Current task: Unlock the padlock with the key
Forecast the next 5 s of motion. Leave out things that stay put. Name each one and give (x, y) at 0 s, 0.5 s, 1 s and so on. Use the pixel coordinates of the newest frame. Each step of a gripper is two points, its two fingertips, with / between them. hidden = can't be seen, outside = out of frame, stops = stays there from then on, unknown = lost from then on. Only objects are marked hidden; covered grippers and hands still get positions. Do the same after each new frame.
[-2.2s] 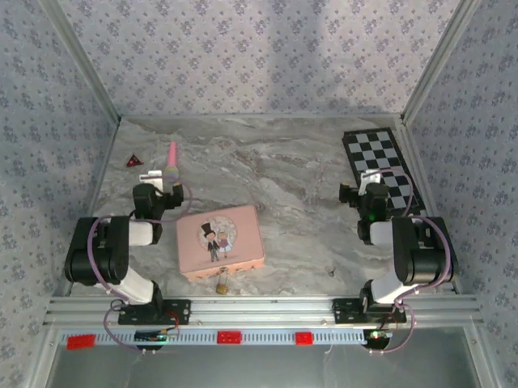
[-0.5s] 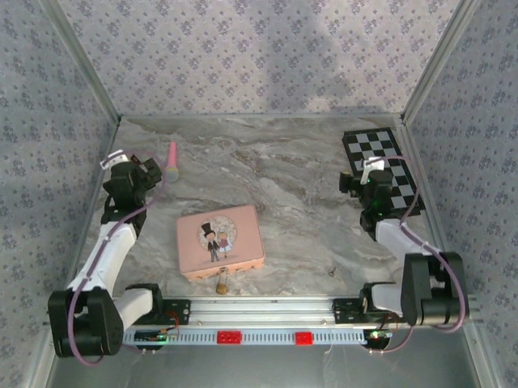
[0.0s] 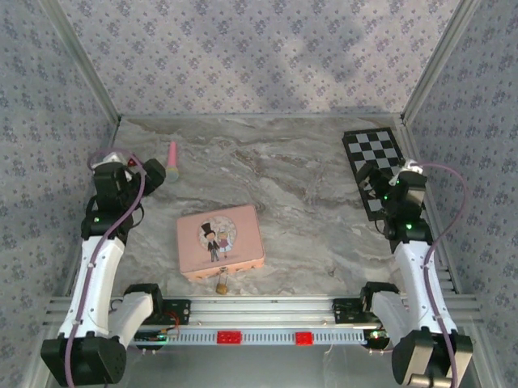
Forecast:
small silver key: (332, 272) (332, 272) (332, 272) hidden hidden hidden hidden hidden hidden (285, 186) (276, 179)
robot's left gripper: (132, 184)/(155, 166) (185, 201)/(208, 193) (189, 196)/(212, 191) (188, 197)/(211, 192) (188, 198)/(212, 194) (190, 198)/(213, 194) (191, 198)/(214, 194) (193, 201)/(216, 196) (200, 200)/(222, 193) (235, 189)/(255, 186) (254, 180)/(267, 178)
robot's right gripper: (366, 168)/(391, 182) (335, 197)/(362, 211) (325, 249)/(349, 263) (326, 263)/(336, 274) (329, 270)/(335, 278) (329, 272)/(334, 278) (331, 274)/(333, 277) (333, 264)/(333, 264) (308, 221)/(309, 221) (288, 188)/(288, 188) (280, 181)/(280, 181)

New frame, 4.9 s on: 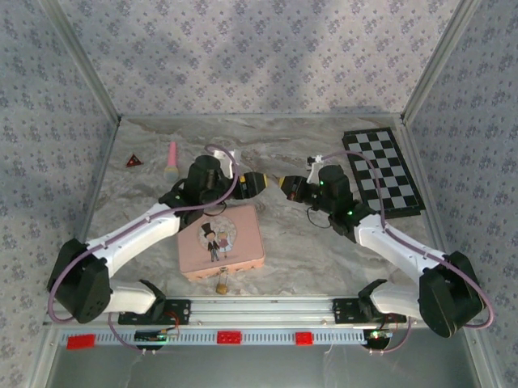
small silver key: (277, 179) (273, 180) (268, 182) (268, 182) (268, 179) (270, 174) (274, 170) (274, 168) (272, 165) stops
robot's left gripper: (251, 181)/(266, 179) (263, 179)/(273, 178) (267, 180)/(269, 180) (268, 180)/(268, 180) (268, 178)/(268, 178) (262, 168)/(262, 167) (274, 167)/(274, 167) (268, 164)/(269, 164) (269, 163)/(269, 163) (265, 161)/(266, 161) (266, 159)/(266, 159)
robot's right gripper: (281, 181)/(281, 181) (275, 184)/(276, 184) (271, 187)/(271, 187) (272, 186)/(272, 186) (272, 184)/(276, 185) (280, 172)/(286, 177) (277, 166)/(280, 169) (275, 163)/(276, 165) (272, 163)/(272, 165) stops

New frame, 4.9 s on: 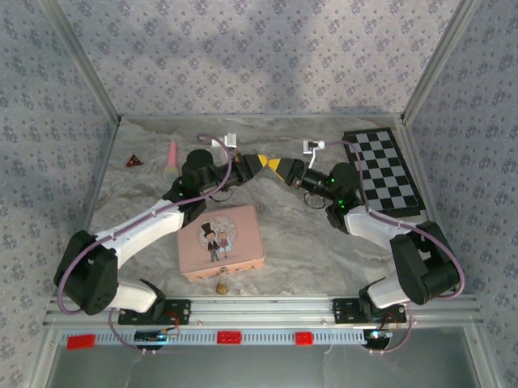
small silver key: (270, 163) (269, 163) (277, 161) (286, 176) (289, 182) (290, 183) (291, 184) (291, 185) (291, 185) (294, 187) (292, 192)
brass padlock: (222, 285) (222, 285) (222, 285) (222, 285) (222, 284) (222, 281) (225, 273) (239, 237) (249, 209) hidden (257, 204)
pink tin case with cartoon couple: (220, 242) (220, 242) (220, 242) (220, 242) (221, 240) (221, 238) (225, 230) (244, 199) (259, 174) stops
robot's left gripper: (266, 159)/(266, 159) (266, 160)/(266, 160) (254, 170)/(263, 165) (196, 208)/(222, 207) (187, 269)/(214, 271) (203, 279)/(228, 280) (204, 260)/(229, 263) (222, 228)/(245, 234) (253, 194)/(274, 200) (244, 201)/(263, 206) (243, 202)/(257, 205)
robot's right gripper: (270, 162)/(270, 163) (270, 163)/(270, 163) (279, 162)/(279, 162) (291, 178)/(292, 178) (294, 186)/(294, 186) (294, 186)/(294, 186) (295, 187)/(295, 187) (294, 187)/(294, 187) (296, 186)/(296, 186) (298, 186)/(298, 186) (294, 190)/(294, 190)

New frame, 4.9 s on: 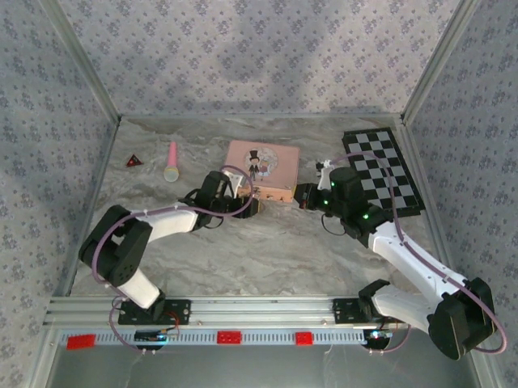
small silver key: (292, 192) (292, 192) (292, 192) (292, 192) (292, 192) (295, 200) (296, 217) (287, 215) (277, 213) (272, 209) (272, 211)
robot's left gripper: (243, 201)/(257, 204) (245, 201)/(257, 203) (249, 202)/(259, 204) (253, 203)/(259, 205) (257, 205)/(261, 206) (259, 204)/(261, 204) (260, 202)/(261, 201) (261, 201)/(262, 199) stops
robot's right gripper: (294, 190)/(295, 190) (294, 191)/(294, 191) (293, 191)/(293, 191) (293, 191)/(294, 191) (294, 191)/(294, 191) (298, 198)/(298, 198) (295, 217)/(295, 217) (288, 218)/(288, 218) (277, 212)/(277, 212) stops

